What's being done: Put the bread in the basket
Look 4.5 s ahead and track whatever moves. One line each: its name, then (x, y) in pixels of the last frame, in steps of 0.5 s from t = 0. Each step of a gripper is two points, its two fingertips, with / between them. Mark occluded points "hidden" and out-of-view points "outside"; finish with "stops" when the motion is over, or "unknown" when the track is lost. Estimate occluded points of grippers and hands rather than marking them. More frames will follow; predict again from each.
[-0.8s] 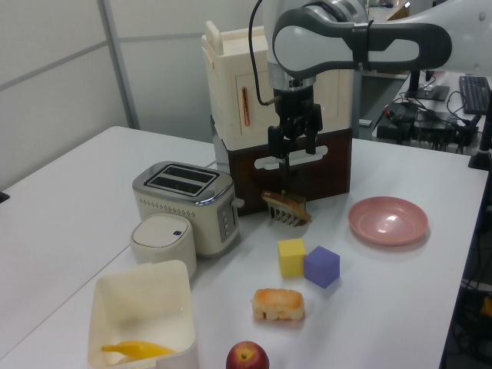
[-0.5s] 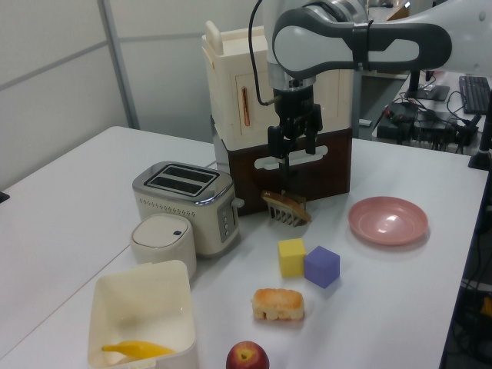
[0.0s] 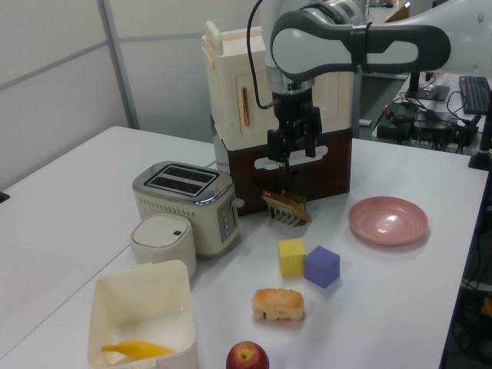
golden bread roll: (278, 304) (278, 304) (278, 304) (276, 311) (274, 307) (251, 282) hidden hidden hidden hidden
gripper: (309, 157)/(285, 175) (298, 197)/(277, 219) (286, 246)/(271, 271) (287, 294)/(279, 325) (288, 304)/(283, 319) (265, 281)/(263, 286) (233, 326)/(229, 338) outside (228, 348)/outside (280, 194)/(254, 219)

